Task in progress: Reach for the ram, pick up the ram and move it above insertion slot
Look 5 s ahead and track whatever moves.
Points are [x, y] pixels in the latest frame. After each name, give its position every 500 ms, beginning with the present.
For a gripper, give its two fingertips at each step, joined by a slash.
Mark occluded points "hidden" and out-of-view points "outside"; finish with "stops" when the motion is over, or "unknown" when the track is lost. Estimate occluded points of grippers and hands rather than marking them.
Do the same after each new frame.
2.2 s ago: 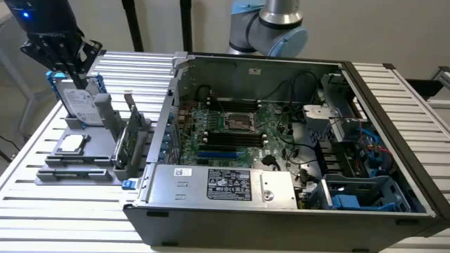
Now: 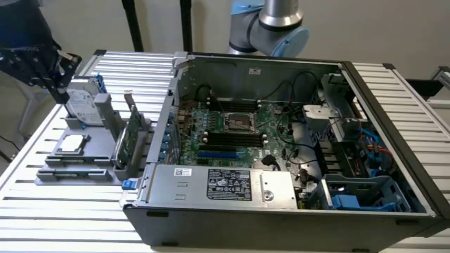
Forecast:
gripper: [67, 99]/[67, 99] [60, 108]/[60, 108] [54, 117]/[54, 117] [53, 118]/[53, 118] stops

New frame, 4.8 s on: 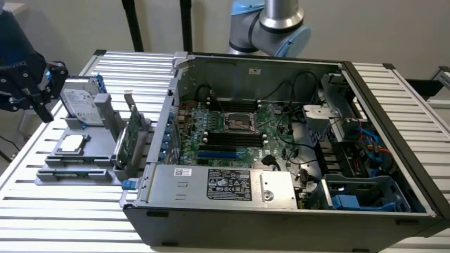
gripper: [51, 119]/[50, 119] [51, 120]/[50, 120] [51, 121]/[51, 121] [51, 123]/[51, 123] [52, 124]/[52, 125] [53, 126]/[52, 126] [53, 127]/[52, 127] stops

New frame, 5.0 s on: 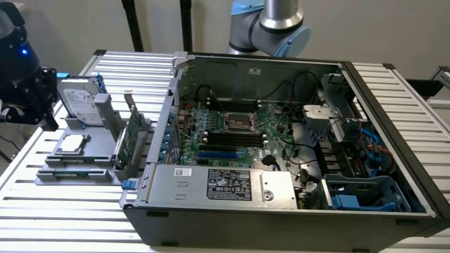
gripper: [53, 130]/[53, 130] [55, 128]/[52, 132] [59, 128]/[52, 138] [61, 131]/[53, 142] [62, 135]/[55, 146] [63, 139]/[56, 150] [64, 143]/[57, 155] [65, 147]/[58, 159] [66, 151]/[60, 163] [68, 155]/[61, 166] [70, 158]/[63, 169]

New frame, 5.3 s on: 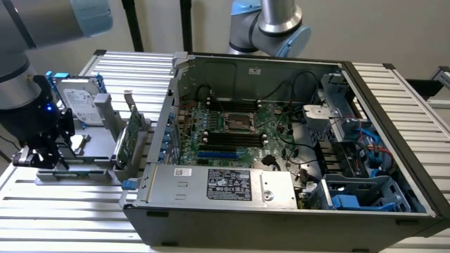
gripper: [71, 159]/[64, 171] [72, 162]/[66, 173] [74, 164]/[68, 176] [76, 167]/[70, 178] [77, 169]/[72, 180] [78, 171]/[73, 182] [78, 171]/[73, 182] [79, 170]/[73, 182] [79, 170]/[74, 181] [80, 170]/[74, 181] [78, 174]/[77, 177]

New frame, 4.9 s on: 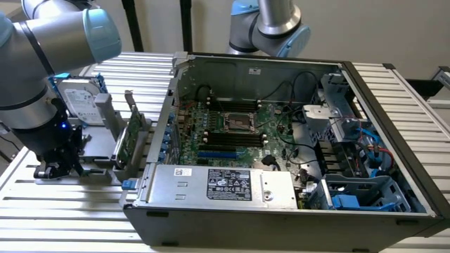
green RAM stick: [73, 172] [73, 172] [73, 172] [73, 172] [73, 172] [73, 172] [72, 170] [69, 167] [67, 164] [65, 161] [63, 157]
gripper: [78, 174]/[76, 177] [78, 175]/[77, 176] [78, 175]/[77, 176] [78, 175]/[77, 176] [78, 175]/[77, 176] [78, 175]/[77, 176] [77, 174]/[77, 176] [76, 173]/[76, 174] [75, 170]/[74, 172] [71, 165]/[70, 167] [67, 159]/[66, 161]

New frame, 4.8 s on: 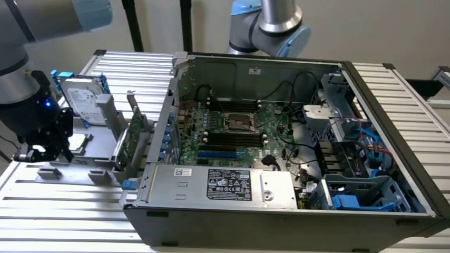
green RAM stick: [64, 160] [61, 153] [61, 145] [62, 137] [65, 129] [70, 121] [78, 114] [89, 110] [103, 108] [117, 108] [126, 108]
gripper: [69, 162]/[68, 163] [65, 155]/[64, 156] [66, 147]/[65, 149] [69, 140]/[67, 141] [72, 131]/[71, 133] [78, 122]/[77, 124] [88, 113]/[87, 115] [101, 109]/[100, 111] [116, 108]/[115, 110] [131, 107]/[130, 109] [146, 107]/[145, 109]

